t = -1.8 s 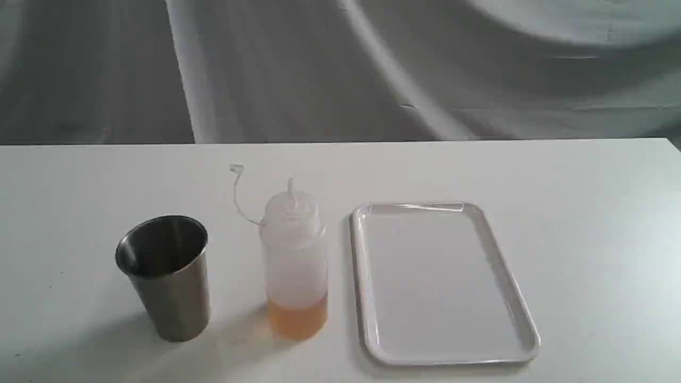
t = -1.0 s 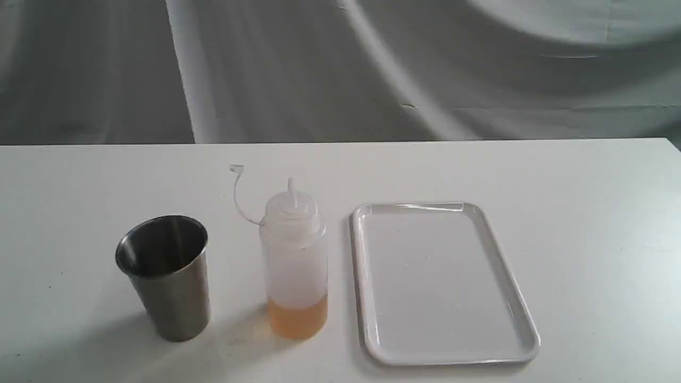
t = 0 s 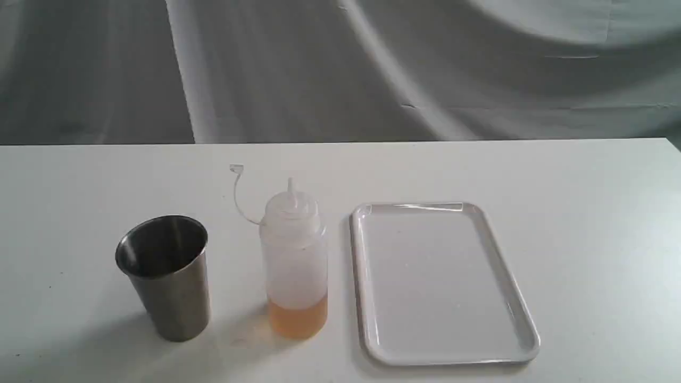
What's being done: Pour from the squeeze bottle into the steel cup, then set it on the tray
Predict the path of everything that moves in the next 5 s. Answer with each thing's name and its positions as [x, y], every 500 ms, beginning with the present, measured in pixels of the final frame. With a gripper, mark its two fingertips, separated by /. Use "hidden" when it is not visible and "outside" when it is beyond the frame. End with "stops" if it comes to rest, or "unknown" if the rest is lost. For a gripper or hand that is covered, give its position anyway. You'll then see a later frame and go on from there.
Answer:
robot's right gripper: outside outside outside outside [443, 3]/[443, 3] [371, 227]/[371, 227] [337, 276]/[337, 276] [334, 284]/[334, 284] [319, 315]/[358, 284] [308, 322]/[368, 278] [280, 303]/[339, 264]

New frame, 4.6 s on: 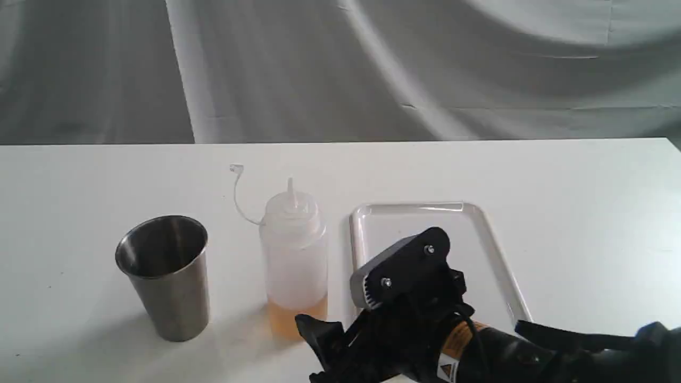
translucent squeeze bottle with amber liquid: [294, 264] [294, 264] [294, 264] [294, 264] [296, 261] [299, 259] [308, 246] [340, 193] [378, 141] [436, 89] [520, 28]
robot's right gripper: [306, 323]/[366, 280] [276, 300]/[334, 261] [266, 285]/[324, 254] [269, 286]/[327, 255] [275, 278]/[332, 247] [276, 274]/[331, 244] [278, 271]/[328, 244] [317, 172]/[375, 142] [339, 163]/[396, 122] [393, 109]/[458, 73] [501, 29]/[577, 2]

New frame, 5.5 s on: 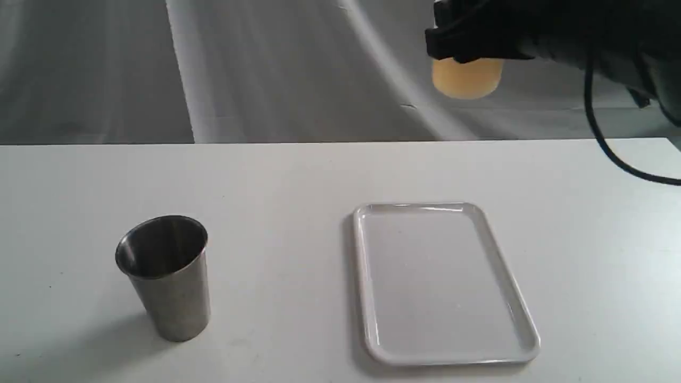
translucent squeeze bottle with amber liquid: [464, 18] [437, 24] [359, 50] [322, 91] [284, 120] [275, 126] [267, 131] [278, 150] [269, 152] [269, 151] [271, 142]
robot's right gripper: [446, 6]/outside [416, 31]/[475, 13] [348, 47]/[401, 17] [304, 113]/[345, 67] [285, 154]/[310, 98] [281, 164]/[298, 105] [267, 160]/[277, 100] [278, 177]/[282, 119] [273, 181]/[271, 123] [277, 181]/[264, 124] [280, 175]/[263, 118]

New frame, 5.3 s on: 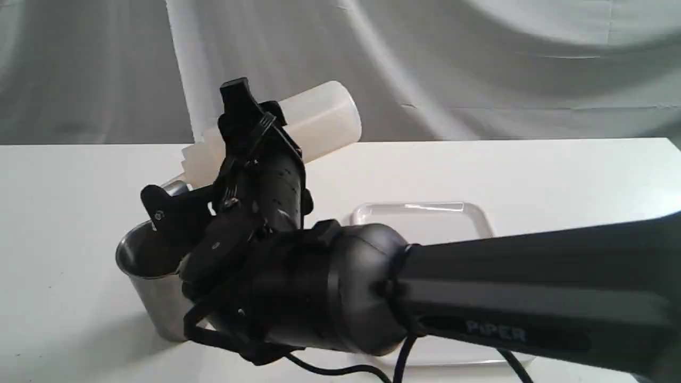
translucent squeeze bottle with amber liquid: [271, 137] [271, 135] [271, 135] [271, 134] [270, 130] [269, 125] [272, 133] [278, 150] [310, 170] [368, 160] [427, 166]
robot's right gripper: [280, 167]/[259, 110] [284, 166]/[255, 112] [284, 165]/[255, 112] [284, 164]/[254, 111] [285, 164]/[254, 111] [284, 162]/[255, 108] [265, 151]/[264, 89] [251, 166]/[297, 124] [270, 179]/[333, 155] [328, 177]/[397, 154] [387, 196]/[460, 171]

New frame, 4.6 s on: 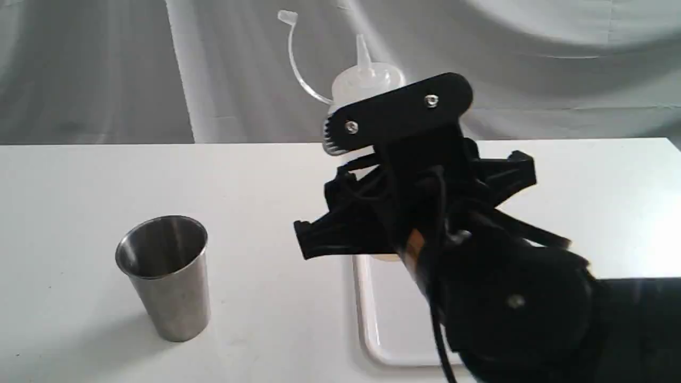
translucent squeeze bottle with amber liquid: [380, 159] [438, 168] [541, 97] [553, 68] [559, 37] [518, 23] [471, 95] [450, 170] [439, 209] [440, 220] [443, 220]
robot's right gripper: [342, 178]/[413, 154] [396, 191]/[470, 167] [494, 113]/[581, 94] [529, 91]/[621, 72] [507, 22]/[594, 6] outside [442, 121]/[490, 87] [424, 191]/[465, 163] [416, 230]/[455, 203] [418, 235]/[456, 207] [423, 229]/[463, 203]

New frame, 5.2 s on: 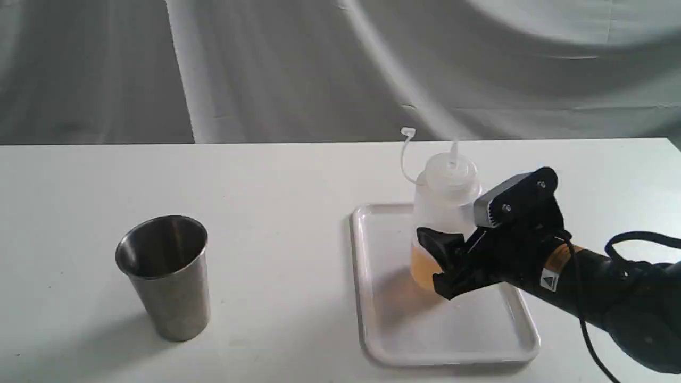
robot's right gripper: [423, 233]/[463, 208] [423, 240]/[463, 216] [416, 236]/[469, 210] [407, 207]/[468, 179] [429, 102]/[503, 69] outside outside outside outside outside outside

